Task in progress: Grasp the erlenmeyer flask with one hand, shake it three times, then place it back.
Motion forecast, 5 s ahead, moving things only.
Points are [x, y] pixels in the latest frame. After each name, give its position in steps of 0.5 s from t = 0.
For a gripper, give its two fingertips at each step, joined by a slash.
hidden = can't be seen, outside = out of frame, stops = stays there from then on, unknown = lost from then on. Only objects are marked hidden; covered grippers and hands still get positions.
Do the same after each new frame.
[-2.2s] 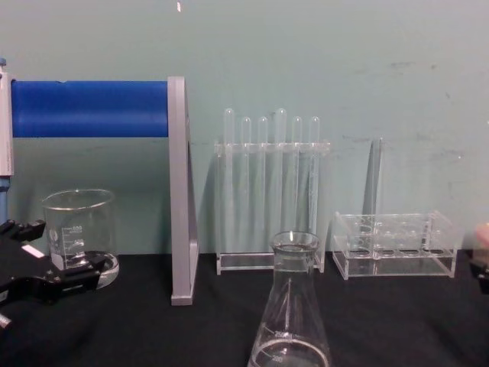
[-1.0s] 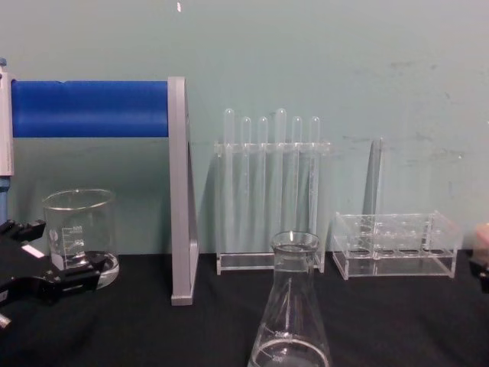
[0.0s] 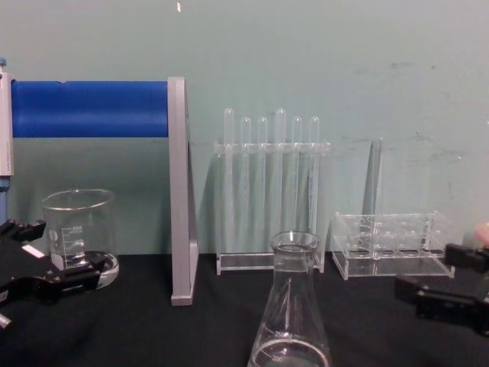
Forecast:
glass erlenmeyer flask: [291, 327] [291, 327] [291, 327] [291, 327] [291, 327] [291, 327] [291, 327] [291, 327] [295, 324] [317, 276] [337, 239]
robot's right gripper: [404, 279]/[453, 248] [355, 293]/[400, 259] [313, 293]/[357, 256] [287, 285]/[331, 250] [271, 278]/[316, 245] [264, 275]/[309, 243] [263, 275]/[307, 243] [268, 269]/[301, 246] [276, 264]/[296, 250] [299, 213]/[320, 202] [327, 169]/[349, 160]

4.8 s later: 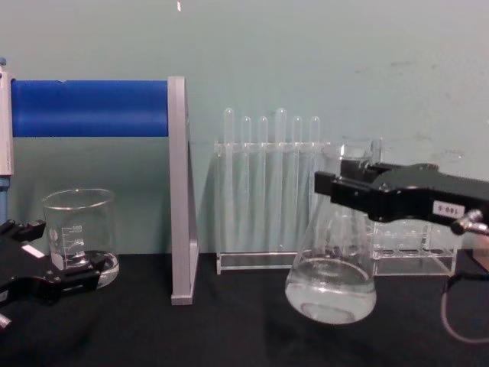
glass erlenmeyer flask: [335, 242] [340, 235] [303, 246] [266, 256] [224, 270] [251, 258] [349, 224] [388, 215] [343, 230] [295, 249] [250, 271]
robot's right gripper: [319, 179]/[341, 170] [328, 168]/[350, 159] [317, 177]/[340, 168] [256, 186]/[282, 175] [187, 197]/[217, 184] [224, 186]/[251, 175] [344, 158]/[369, 151] [416, 147]/[442, 142] [379, 157]/[405, 151] [277, 179]/[303, 170] [217, 202]/[244, 190]

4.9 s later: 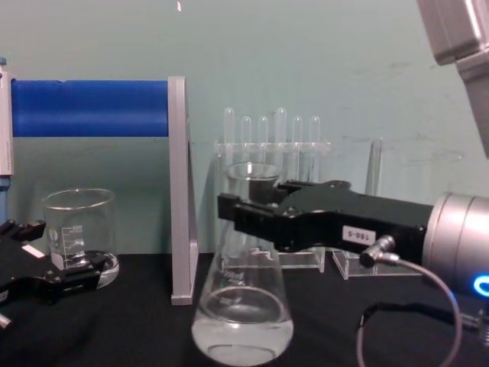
glass erlenmeyer flask: [244, 274] [274, 259] [349, 232] [407, 217] [365, 224] [293, 246] [271, 255] [297, 242] [372, 217] [407, 211] [384, 214]
robot's right gripper: [224, 199]/[251, 187] [245, 193]/[271, 182] [335, 169]/[359, 161] [401, 156]/[427, 150] [360, 159]/[385, 153] [275, 178]/[300, 168] [227, 196]/[254, 184] [274, 175]/[299, 165] [364, 153]/[389, 146] [403, 149]/[428, 143] [373, 153]/[398, 146]

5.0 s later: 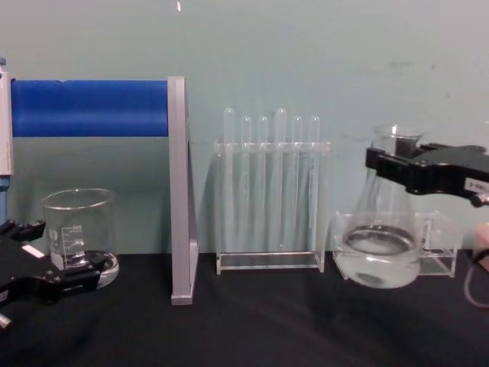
glass erlenmeyer flask: [384, 214] [341, 231] [335, 243] [330, 262] [324, 287] [318, 301] [315, 313] [313, 318] stops
robot's right gripper: [373, 153]/[398, 146] [327, 166]/[352, 158] [317, 171]/[342, 163] [313, 199]/[338, 190] [307, 223]/[331, 213] [301, 235]/[325, 226] [296, 247]/[320, 237] [293, 253]/[317, 243] [293, 255]/[317, 245] [291, 257]/[319, 245] [280, 263]/[331, 240]

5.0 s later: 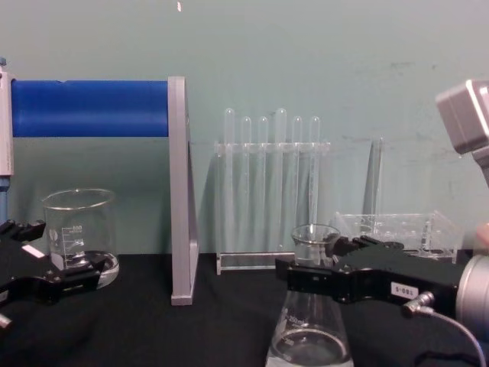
robot's right gripper: [280, 263]/[331, 240] [279, 261]/[331, 238] [303, 278]/[353, 252] [347, 285]/[396, 257] [394, 261]/[447, 238] [430, 238]/outside stops

